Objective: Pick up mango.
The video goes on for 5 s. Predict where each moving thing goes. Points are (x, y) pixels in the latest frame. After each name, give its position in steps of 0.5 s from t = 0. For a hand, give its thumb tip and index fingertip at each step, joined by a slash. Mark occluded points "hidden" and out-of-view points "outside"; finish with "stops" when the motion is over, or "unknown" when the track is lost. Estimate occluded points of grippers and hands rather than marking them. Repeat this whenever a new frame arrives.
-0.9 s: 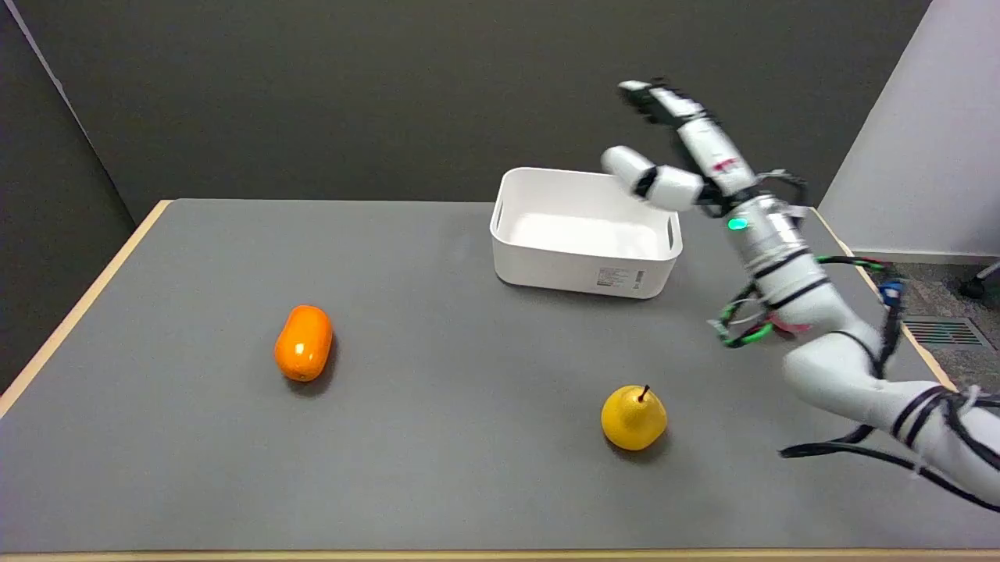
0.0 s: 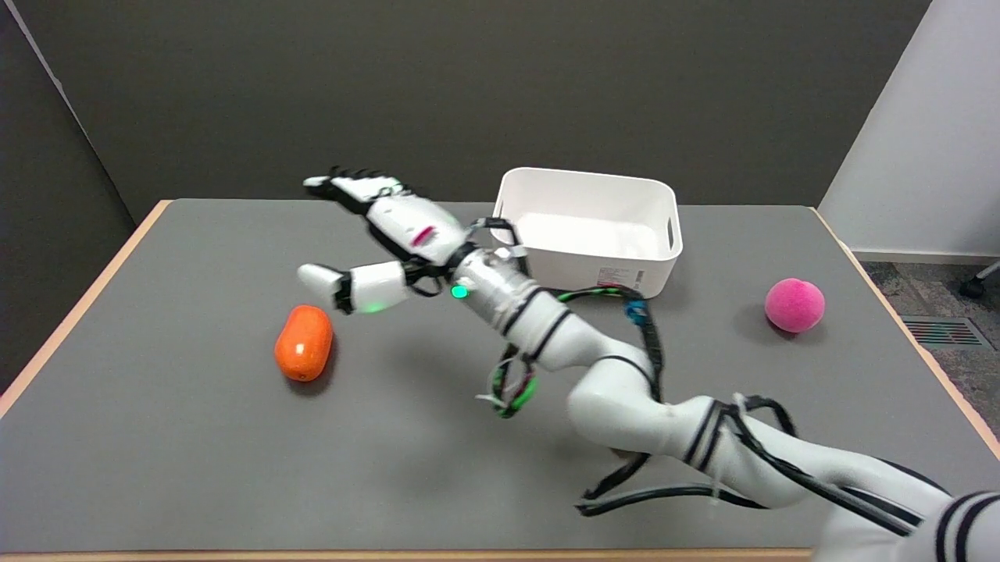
orange mango: (305, 343) (305, 343) (305, 343) (305, 343) (305, 343) (305, 343) (305, 343) (305, 342) (313, 345) (306, 355) (300, 364)
white five-fingered robot hand: (300, 273)/(306, 183) (286, 300)/(292, 213) (272, 327)/(277, 243) (266, 343)/(274, 260) (271, 343)/(289, 260) (277, 343)/(303, 259) (272, 367)/(285, 270) (292, 371)/(300, 274) (293, 387)/(303, 292) (287, 398)/(295, 310) (297, 397)/(298, 326)

